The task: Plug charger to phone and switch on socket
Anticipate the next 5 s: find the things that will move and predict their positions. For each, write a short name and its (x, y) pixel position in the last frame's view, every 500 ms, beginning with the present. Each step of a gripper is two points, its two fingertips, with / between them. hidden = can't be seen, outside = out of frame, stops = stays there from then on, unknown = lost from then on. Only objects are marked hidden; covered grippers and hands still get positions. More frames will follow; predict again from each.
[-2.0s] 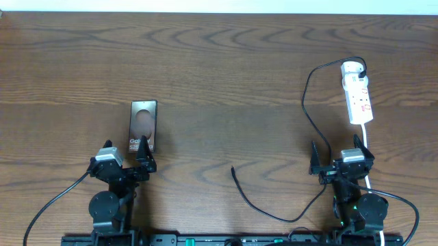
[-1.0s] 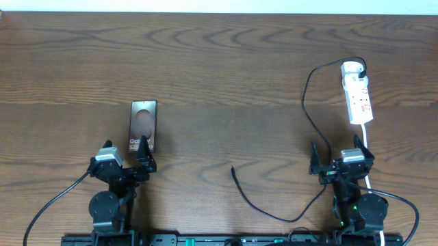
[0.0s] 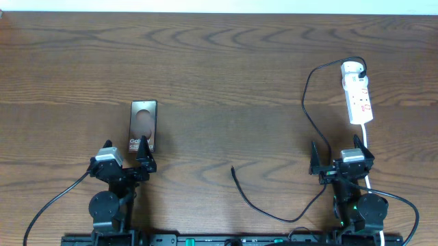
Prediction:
robot's left gripper: (112, 142)/(144, 138) (112, 142)/(144, 138) (112, 142)/(144, 138) (112, 142)/(144, 138) (114, 140)/(146, 137) (100, 74)/(139, 74) (115, 72)/(148, 73) (133, 83)/(143, 84) (117, 86)/(151, 87) (124, 112)/(155, 113) (130, 123)/(159, 124)

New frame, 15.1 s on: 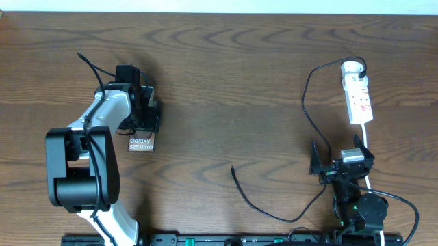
Galaxy smartphone: (143, 126) (143, 126) (144, 125) (146, 114) (158, 101) (176, 90) (181, 83) stops
robot's left gripper: (135, 126)/(156, 128) (135, 126)/(156, 128) (135, 124)/(156, 127) (130, 109)/(154, 108) (158, 103)/(174, 89) (179, 101)/(178, 73) (183, 98)/(179, 70) stops
robot's right gripper: (313, 142)/(352, 137) (313, 142)/(352, 137) (313, 142)/(352, 137) (313, 142)/(352, 137) (313, 142)/(352, 137) (313, 142)/(352, 137) (313, 142)/(352, 137) (313, 142)/(352, 137) (313, 142)/(352, 137) (302, 147)/(338, 136) (307, 130)/(343, 118)

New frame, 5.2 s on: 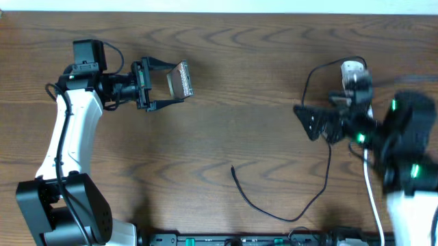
Galaxy smartphone: (180, 81) (179, 82) (178, 83) (184, 89) (191, 95) (202, 100) (205, 103) (206, 104) (206, 104) stops
robot's left gripper: (181, 96)/(177, 67) (180, 96)/(177, 67) (178, 97)/(175, 69) (184, 102)/(184, 75) (191, 107)/(192, 80) (201, 111)/(205, 85) (203, 115)/(208, 89) stops
robot's right gripper: (295, 108)/(324, 96) (271, 71)/(273, 66) (226, 88)/(234, 85) (222, 89)/(238, 86) (212, 97)/(229, 93) (202, 106)/(218, 103) (201, 103)/(215, 99) (199, 103)/(212, 100) (195, 107)/(207, 105) (200, 107)/(206, 106) (204, 106)/(207, 105)

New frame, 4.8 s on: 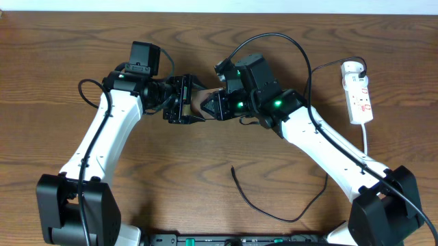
Galaxy smartphone: (207, 104) (210, 112) (209, 111) (222, 99) (219, 79) (216, 60) (208, 52) (207, 53) (204, 51) stops
robot's left gripper: (203, 116)/(206, 90) (203, 101)/(203, 99) (199, 113)/(202, 84) (185, 98)/(186, 65) (183, 92)/(188, 62) (183, 62)/(189, 37) (198, 58)/(206, 33) (195, 47)/(199, 34) (191, 41)/(192, 36) (189, 42)/(190, 35) (189, 38)/(189, 35)
robot's right gripper: (202, 106)/(206, 105) (206, 108)/(207, 108) (205, 107)/(205, 107) (224, 92)/(224, 92) (254, 66)/(254, 66) (233, 50)/(233, 50) (217, 50)/(217, 51) (215, 51)/(215, 51) (212, 50)/(212, 51) stops

